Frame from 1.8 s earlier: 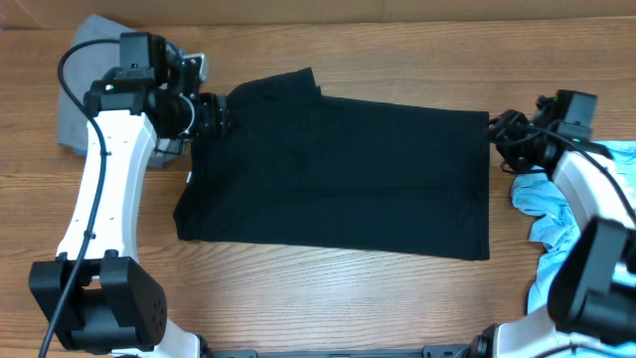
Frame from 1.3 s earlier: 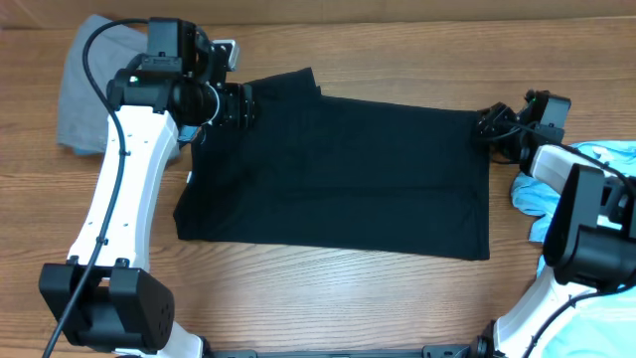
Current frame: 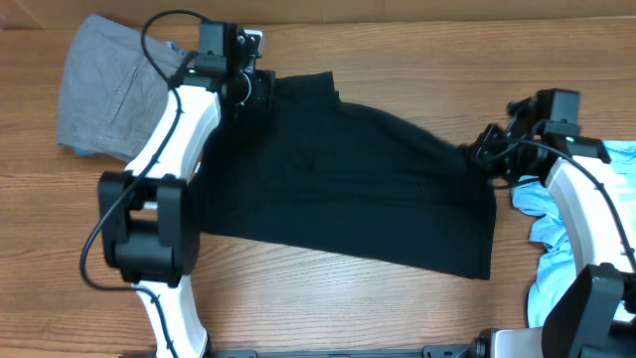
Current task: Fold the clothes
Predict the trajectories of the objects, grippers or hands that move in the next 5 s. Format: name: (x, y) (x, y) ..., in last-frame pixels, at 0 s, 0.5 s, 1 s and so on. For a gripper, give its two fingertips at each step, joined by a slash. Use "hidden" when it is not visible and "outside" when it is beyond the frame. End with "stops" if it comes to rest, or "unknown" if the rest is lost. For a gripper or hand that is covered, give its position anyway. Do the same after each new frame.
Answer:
black t-shirt: (333, 179) (331, 182) (330, 184) (333, 202) (334, 203) (335, 204) (338, 196) (345, 191) (348, 196) (336, 208) (328, 211)
robot's left gripper: (251, 85)/(277, 88) (270, 83)/(294, 86) (280, 101)/(280, 101) (245, 132)/(266, 131) (246, 98)/(272, 99) (270, 120)/(290, 126) (267, 95)/(267, 95) (243, 93)/(244, 93) (241, 120)/(241, 120) (226, 152)/(226, 152) (222, 159)/(222, 159)
robot's right gripper: (463, 159)/(463, 159) (432, 179)/(432, 179) (448, 178)/(448, 178) (475, 182)/(476, 182) (477, 183)/(477, 183) (477, 184)/(478, 184) (483, 171)/(483, 171) (499, 157)/(500, 158) (505, 160)/(505, 160) (498, 212)/(501, 213) (462, 189)/(481, 200)

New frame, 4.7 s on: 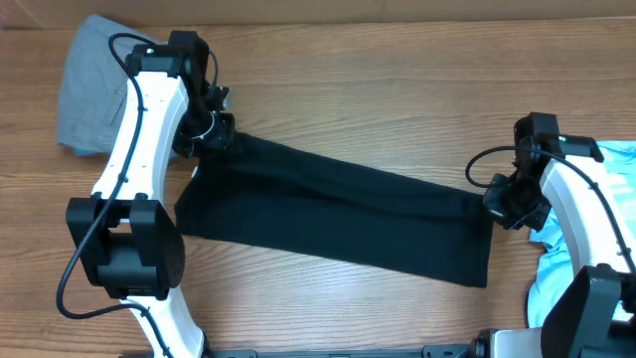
black t-shirt: (328, 211) (328, 211) (328, 211) (328, 212) (324, 216) (321, 216) (321, 216) (319, 215) (368, 205) (341, 207) (335, 207)
robot's left gripper: (220, 159)/(220, 159) (222, 158)/(222, 158) (223, 160)/(223, 160) (220, 175)/(220, 175) (202, 185)/(203, 185) (192, 187)/(211, 187) (194, 177)/(213, 177) (195, 176)/(212, 176) stops
robot's right gripper: (497, 223)/(501, 224) (457, 199)/(474, 209) (477, 192)/(477, 192) (486, 213)/(486, 213) (497, 242)/(500, 244) (486, 224)/(512, 241) (457, 239)/(488, 264) (470, 250)/(470, 250) (511, 194)/(512, 194) (419, 194)/(420, 195) (364, 198)/(388, 204)

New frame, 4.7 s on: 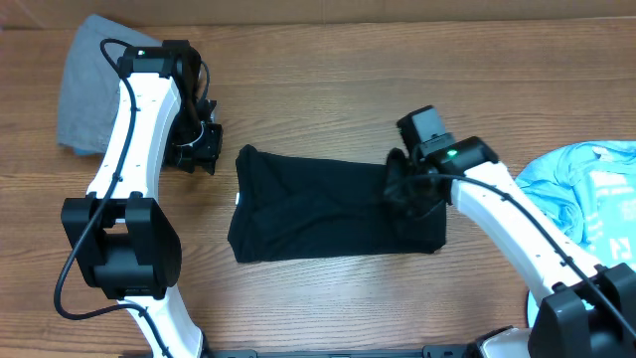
black t-shirt: (336, 207) (335, 207) (334, 207) (334, 207) (335, 209) (307, 219) (292, 208) (290, 201) (287, 196) (300, 195) (322, 198)
robot's left gripper: (195, 172)/(213, 172) (193, 170)/(217, 171) (202, 165)/(230, 164) (223, 187)/(255, 183) (248, 198)/(280, 199) (245, 229)/(245, 229) (249, 155)/(254, 155) (302, 209)/(329, 224) (251, 165)/(253, 165) (235, 170)/(251, 170) (239, 206)/(256, 206)
robot's right gripper: (395, 197)/(396, 197) (365, 201)/(391, 208) (388, 211)/(394, 213) (364, 225)/(371, 228) (364, 225)/(370, 227) (366, 228)/(371, 230) (389, 211)/(393, 213) (411, 206)/(419, 210) (349, 180)/(373, 183) (323, 166)/(326, 167) (391, 191)/(411, 199)

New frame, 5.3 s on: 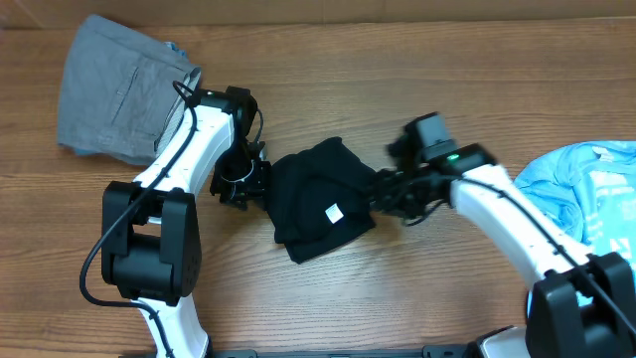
black t-shirt: (321, 198) (323, 204) (324, 209) (325, 213) (326, 217) (330, 220) (336, 225) (299, 159) (200, 86) (142, 80) (142, 88)
robot's left gripper: (247, 209)/(264, 208) (241, 197)/(260, 195) (240, 193)/(265, 191) (255, 181)/(285, 179) (264, 180)/(295, 181) (280, 194)/(312, 201) (315, 211)/(316, 212) (295, 167)/(297, 167) (154, 58)/(157, 58) (10, 119)/(50, 86) (47, 50)/(104, 38)
robot's right gripper: (357, 208)/(375, 211) (290, 241)/(313, 239) (339, 269)/(341, 269) (357, 235)/(369, 237) (347, 236)/(357, 239) (352, 243)/(362, 247) (353, 243)/(361, 246) (378, 213)/(384, 216) (394, 197)/(400, 200) (397, 204)/(403, 207) (397, 157)/(414, 160)

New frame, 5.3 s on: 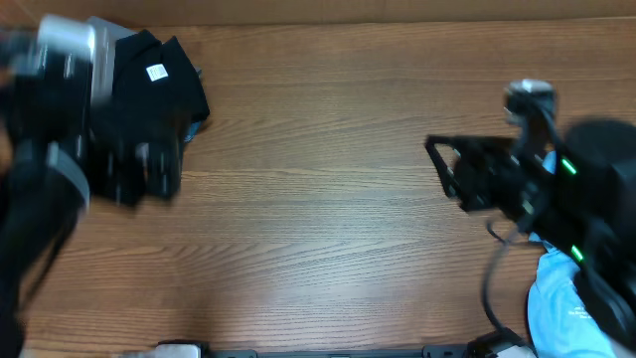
robot's left gripper: (99, 95)/(188, 119) (119, 221)/(196, 233) (130, 218)/(202, 228) (130, 217)/(203, 227) (131, 217)/(203, 228) (131, 217)/(203, 228) (131, 217)/(203, 228) (130, 216)/(202, 227) (120, 161)/(197, 173) (154, 199)/(216, 204) (171, 207)/(226, 213)
robot's right gripper: (434, 155)/(458, 151) (493, 190)/(559, 176) (495, 184)/(562, 172) (494, 159)/(561, 157) (442, 206)/(491, 201) (435, 208)/(481, 201) stops

